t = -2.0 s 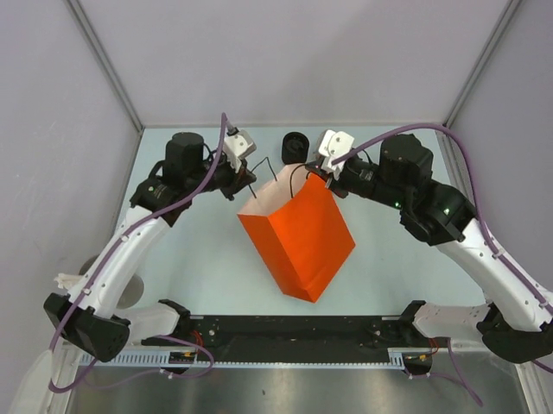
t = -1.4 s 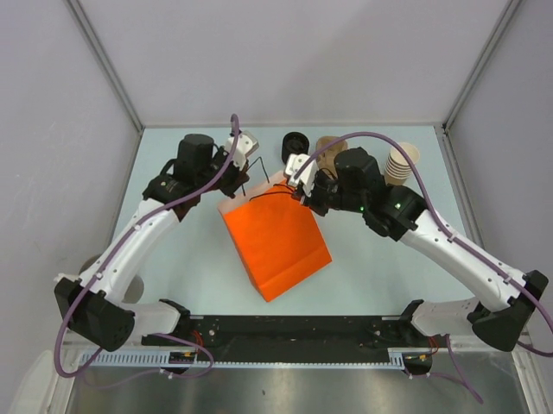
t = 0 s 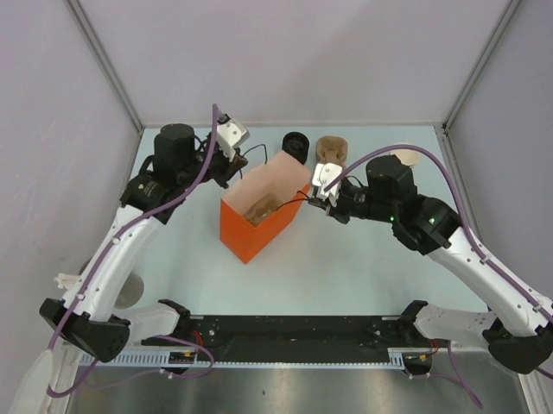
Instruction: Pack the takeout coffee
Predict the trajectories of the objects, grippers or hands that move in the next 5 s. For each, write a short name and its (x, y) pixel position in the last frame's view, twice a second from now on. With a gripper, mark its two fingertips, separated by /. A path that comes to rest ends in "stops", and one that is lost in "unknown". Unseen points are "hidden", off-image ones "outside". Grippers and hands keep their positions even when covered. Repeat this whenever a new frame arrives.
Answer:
orange paper bag: (263, 205) (258, 206) (268, 221) (273, 226) (271, 223) (267, 211) (263, 199) (261, 202) (260, 197) (263, 193) (258, 196)
brown pulp cup carrier: (258, 216) (247, 211) (258, 221) hidden (257, 223) (258, 217) (258, 211) (259, 213) (258, 210) stops
robot's left gripper: (247, 161)/(247, 161) (245, 163)/(245, 163) (259, 195)/(259, 195) (264, 217)/(264, 217) (262, 211)/(262, 211) (243, 170)/(243, 170) (243, 156)/(243, 156) (242, 168)/(242, 168) (239, 154)/(239, 154) (241, 164)/(241, 164) (241, 163)/(241, 163)
robot's right gripper: (310, 200)/(310, 200) (320, 230)/(320, 230) (328, 269)/(328, 269) (330, 278)/(330, 278) (329, 271)/(329, 271) (311, 215)/(311, 215) (306, 177)/(306, 177) (299, 180)/(299, 180) (298, 176)/(298, 176) stops

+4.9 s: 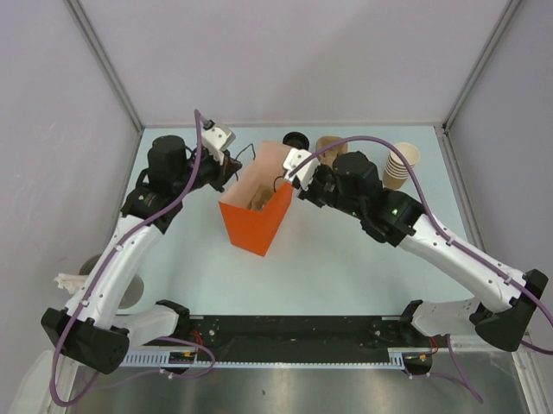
orange paper bag: (259, 197) (252, 192) (245, 187) (232, 181) (202, 165) (186, 155) (175, 148) (166, 148) (159, 148) (155, 147) (153, 146)
brown pulp cup carrier: (259, 208) (252, 202) (245, 197) (235, 189) (203, 175) (186, 165) (175, 158) hidden hidden hidden hidden
robot's left gripper: (241, 164)/(241, 164) (238, 158)/(238, 158) (231, 148)/(231, 148) (209, 133)/(209, 133) (174, 115)/(174, 115) (157, 110)/(157, 110) (145, 112)/(150, 112) (130, 115)/(150, 110) (111, 101)/(146, 95) (145, 117)/(180, 123) (208, 163)/(231, 182)
robot's right gripper: (296, 179)/(297, 177) (298, 186)/(318, 153) (314, 182)/(337, 151) (330, 178)/(356, 150) (331, 183)/(356, 157) (330, 186)/(355, 160) (330, 188)/(355, 162) (329, 190)/(353, 164) (328, 190)/(352, 165) (331, 188)/(355, 164) (346, 178)/(374, 159)

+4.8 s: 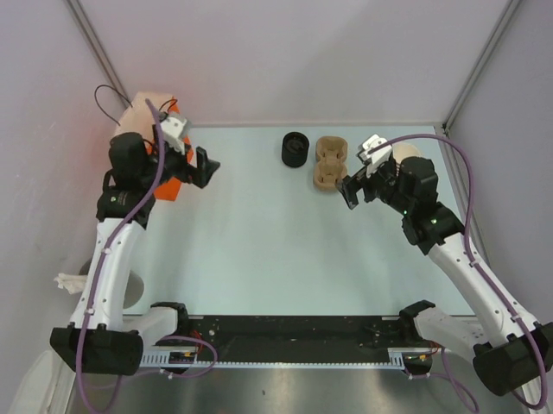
robot's left gripper: (191, 146)/(219, 162) (216, 181)/(237, 199) (223, 190)/(242, 209) (225, 191)/(243, 210) (226, 193)/(244, 211) stops
robot's right gripper: (337, 183)/(363, 161) (362, 166)/(393, 152) (382, 153)/(411, 146) (391, 150)/(409, 147) (384, 154)/(399, 151) (387, 157)/(394, 156) (389, 157)/(394, 156) stops

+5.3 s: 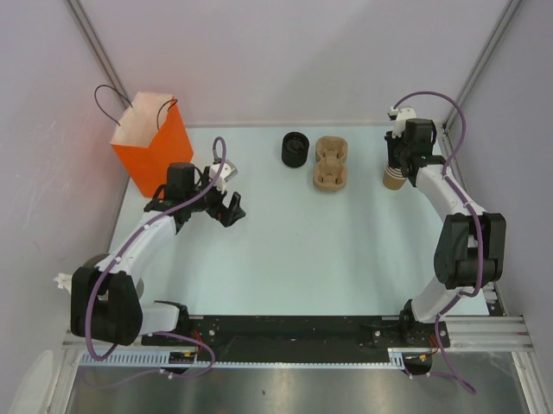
brown paper cup: (403, 159) (403, 159) (404, 156) hidden (295, 185) (288, 196) (283, 209) stops
robot's left gripper: (227, 196)/(245, 213) (227, 196)/(245, 213) (227, 196)/(245, 213) (227, 197)/(245, 215) (223, 194)/(242, 211) (217, 188)/(238, 206) (216, 187)/(237, 204) (216, 187)/(237, 205) (217, 189)/(238, 206) (217, 191)/(238, 208) (218, 196)/(238, 212)
robot's right gripper: (391, 155)/(395, 155) (393, 155)/(393, 155) (395, 150)/(395, 150) (403, 128)/(403, 128) (329, 156)/(329, 156) (279, 196)/(279, 195) (275, 212)/(275, 212) (276, 216)/(276, 215) (270, 207)/(281, 192) (278, 138)/(299, 124) (280, 148)/(294, 140)

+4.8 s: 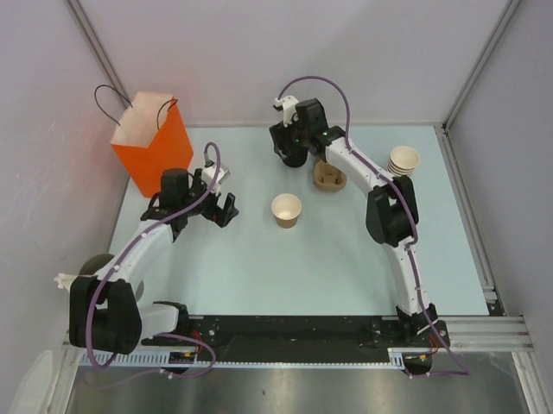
black cup lid: (296, 144) (296, 144) (296, 144) (296, 144) (296, 144) (297, 143) (301, 140) (305, 148) (306, 215) (304, 217) (301, 218)
robot's left gripper: (217, 194)/(238, 211) (218, 196)/(238, 213) (218, 197)/(238, 214) (218, 198)/(238, 215) (218, 198)/(238, 214) (218, 198)/(238, 215) (218, 198)/(238, 215) (229, 180)/(244, 207) (251, 177)/(257, 214) (284, 198)/(279, 233) (299, 208)/(291, 242)
robot's right gripper: (277, 150)/(293, 140) (281, 144)/(294, 137) (283, 151)/(292, 146) (286, 150)/(290, 147) (286, 149)/(288, 148) (285, 149)/(287, 148) (289, 139)/(291, 138) (301, 157)/(301, 155) (309, 233)/(309, 231) (305, 227)/(305, 226) (302, 228)/(302, 227)

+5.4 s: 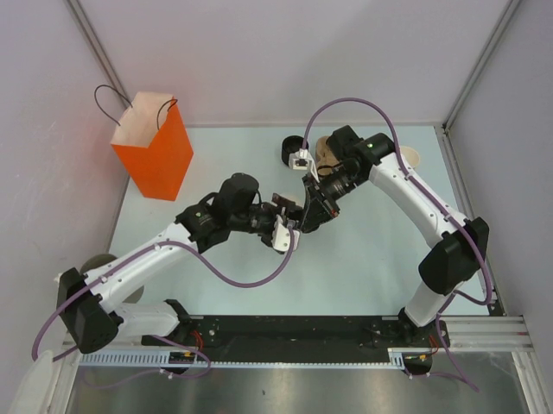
robot's left gripper: (302, 210)/(297, 235) (301, 219)/(300, 225) (296, 223)/(295, 230) (287, 221)/(287, 227) (292, 225)/(292, 229) (296, 225)/(296, 229) stops
robot's right gripper: (301, 229)/(301, 228) (303, 224)/(303, 222) (333, 223)/(337, 199) (340, 244)/(339, 213) (318, 250)/(312, 224) (314, 270)/(306, 248) (307, 262)/(300, 242) (306, 249)/(301, 233) (308, 250)/(302, 235) (308, 245)/(303, 232) (303, 235)/(303, 234)

